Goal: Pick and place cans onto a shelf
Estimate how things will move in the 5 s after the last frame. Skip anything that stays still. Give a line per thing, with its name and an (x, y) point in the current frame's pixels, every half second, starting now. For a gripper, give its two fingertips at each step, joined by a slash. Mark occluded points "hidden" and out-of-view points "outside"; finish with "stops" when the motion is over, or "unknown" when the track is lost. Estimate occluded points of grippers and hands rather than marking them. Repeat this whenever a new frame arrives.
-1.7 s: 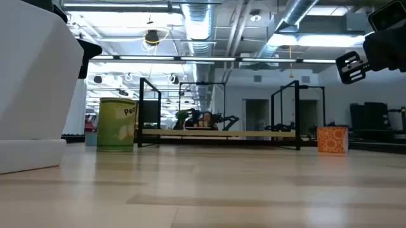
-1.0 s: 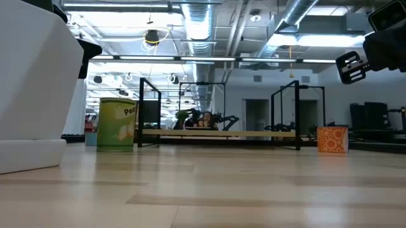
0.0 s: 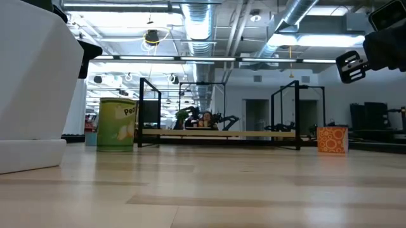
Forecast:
robot's left gripper: (101, 50)/(101, 50) (102, 61)/(102, 61) (108, 62)/(108, 62) (113, 51)/(113, 51) (106, 31)/(106, 31) (107, 81)/(107, 81) (104, 113)/(104, 113) (98, 126)/(102, 126) (89, 126)/(94, 127) (88, 133)/(94, 134) (86, 136)/(86, 136)
robot's right gripper: (370, 38)/(366, 40) (342, 29)/(339, 30) (341, 15)/(338, 16) (335, 6)/(333, 6) (317, 18)/(317, 18) (315, 22)/(316, 23) (312, 31)/(313, 31) (311, 38)/(312, 38) stops

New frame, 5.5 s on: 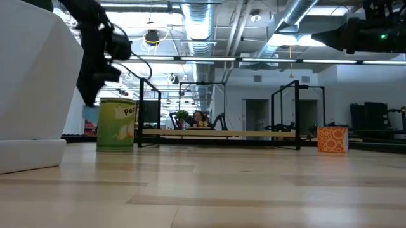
small light blue can: (91, 114) (141, 59) (207, 56) (233, 91) (245, 118) (247, 122) (246, 124) (246, 124) (249, 125) (255, 125) (260, 125)
robot's left gripper: (89, 106)/(89, 106) (137, 55)/(137, 55) (205, 51)/(205, 51) (233, 95)/(233, 95) (239, 111)/(239, 111) (241, 115)/(241, 115) (232, 106)/(234, 107) (224, 119)/(224, 119) (242, 121)/(242, 121) (237, 111)/(237, 111) (242, 116)/(242, 116)

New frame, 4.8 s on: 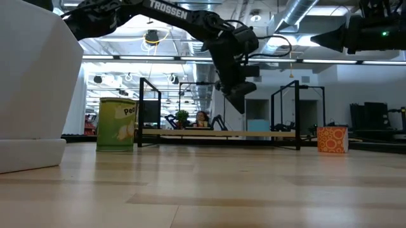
green pear can: (116, 125) (116, 125) (116, 125) (116, 125) (116, 125) (116, 125) (116, 125) (116, 125) (116, 125) (121, 125) (143, 119)
robot's left gripper: (242, 112)/(242, 112) (242, 121)/(242, 121) (258, 116)/(258, 116) (217, 99)/(217, 99) (166, 53)/(166, 53) (81, 54)/(81, 54) (121, 88)/(121, 88) (122, 92)/(124, 91) (120, 100)/(123, 98) (120, 110)/(121, 109) (158, 83)/(158, 83)
robot's right gripper: (310, 39)/(310, 40) (311, 30)/(311, 31) (315, 18)/(315, 19) (315, 20)/(315, 20) (313, 27)/(313, 28) stops

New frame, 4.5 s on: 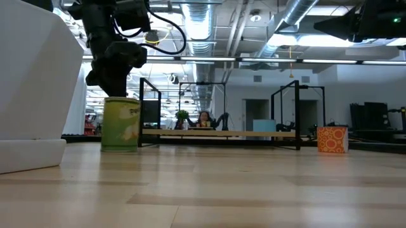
green pear can: (121, 125) (143, 119) (164, 114) (182, 110) (180, 112) (178, 113) stops
robot's left gripper: (120, 110)/(121, 109) (158, 83)/(158, 83) (167, 79)/(167, 79) (181, 97)/(181, 97) (178, 99)/(178, 99) (174, 100)/(174, 100) (171, 100)/(171, 100) (174, 96)/(178, 96) (211, 62)/(213, 55) outside outside
robot's right gripper: (314, 26)/(314, 26) (314, 26)/(314, 26) (314, 26)/(314, 26) (313, 27)/(314, 27) (313, 28)/(313, 28) (313, 28)/(313, 28) (313, 28)/(313, 28) (313, 28)/(313, 28) (313, 28)/(313, 28) (312, 43)/(312, 43) (328, 29)/(327, 31)

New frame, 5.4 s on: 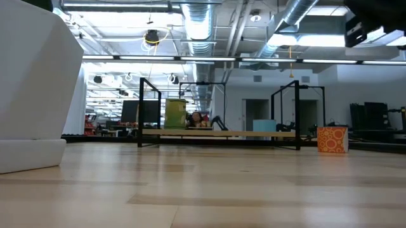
robot's right gripper: outside (354, 9)/(352, 11) (355, 12)/(352, 14) (355, 16)/(352, 18) (355, 18)/(353, 20) (356, 29)/(354, 31) (357, 31)/(354, 32) stops

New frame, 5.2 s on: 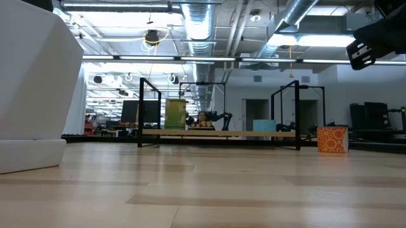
blue and yellow fruit can: hidden (106, 70) (180, 76) (186, 94) (174, 104) (169, 109) stops
robot's left gripper: (28, 23)/(28, 23) (98, 50)/(98, 50) (172, 58)/(172, 58) (180, 77)/(180, 77) (171, 86)/(171, 86) (167, 90)/(167, 90) (169, 91)/(171, 91) (176, 85)/(179, 85) (205, 42)/(207, 39) (206, 19)/(208, 15) outside
robot's right gripper: (358, 32)/(355, 34) (358, 32)/(355, 34) (364, 31)/(361, 33) (370, 42)/(368, 45) (381, 35)/(378, 38) (381, 35)/(378, 38) (381, 36)/(378, 38) (381, 36)/(378, 38) (381, 34)/(377, 36) (381, 34)/(377, 37) (381, 40)/(378, 42)

